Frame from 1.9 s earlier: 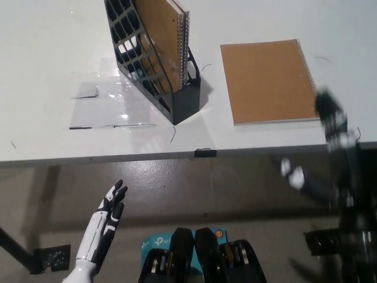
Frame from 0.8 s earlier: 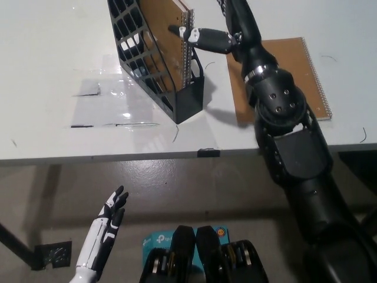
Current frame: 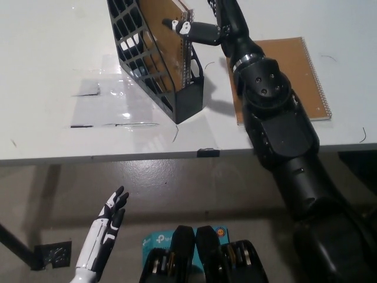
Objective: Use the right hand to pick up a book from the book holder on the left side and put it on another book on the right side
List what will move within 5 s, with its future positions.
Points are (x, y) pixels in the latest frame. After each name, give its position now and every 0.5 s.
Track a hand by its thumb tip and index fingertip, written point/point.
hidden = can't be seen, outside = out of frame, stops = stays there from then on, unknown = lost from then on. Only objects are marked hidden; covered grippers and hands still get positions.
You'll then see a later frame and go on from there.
brown spiral notebook: (163, 35) (163, 35) (163, 35) (163, 35) (154, 39) (160, 38) (174, 34) (174, 29) (172, 17) (189, 4) (233, 1)
left robot hand: (123, 209)/(123, 187) (123, 208)/(123, 186) (123, 208)/(123, 185) (123, 207)/(123, 185) (123, 204)/(123, 182) (123, 200)/(124, 177) (124, 204)/(124, 181) (124, 205)/(125, 182) (124, 205)/(125, 183) (125, 206)/(125, 184) (125, 209)/(125, 187)
right robot hand: (163, 22)/(208, 0) (154, 34)/(196, 0) (150, 42)/(186, 0) (153, 41)/(186, 0) (158, 24)/(178, 0) (167, 17)/(190, 0) (197, 9)/(221, 6) (202, 2)/(220, 10) (204, 0)/(218, 0) outside outside

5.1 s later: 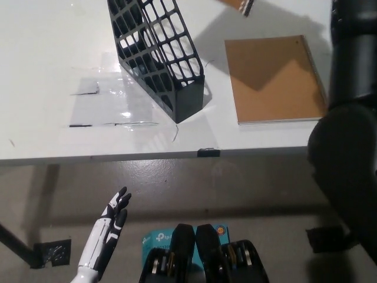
brown spiral notebook: (242, 0) hidden hidden (276, 5) (276, 25) (286, 50) (282, 80) (279, 87) (281, 68) (262, 73) (258, 74)
left robot hand: (125, 210)/(125, 187) (122, 223)/(123, 201) (122, 228)/(122, 205) (123, 226)/(123, 204) (122, 225)/(123, 199) (121, 222)/(122, 196) (121, 218)/(123, 192) (121, 217)/(123, 190) stops
right robot hand: outside outside outside (323, 0)/(333, 0) (330, 0)/(336, 0) (331, 1)/(339, 15) (320, 39)/(330, 42) (318, 51)/(329, 50) (316, 19)/(329, 16) (311, 12)/(325, 6) (315, 2)/(332, 0)

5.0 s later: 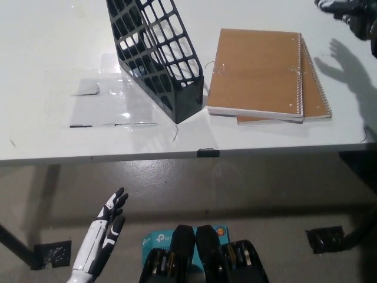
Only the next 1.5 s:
left robot hand: (123, 216)/(123, 187) (125, 216)/(125, 189) (128, 206)/(127, 179) (130, 189)/(130, 162)
right robot hand: (315, 2)/(332, 0) (306, 18)/(336, 0) (312, 116)/(340, 80) (306, 134)/(340, 83)

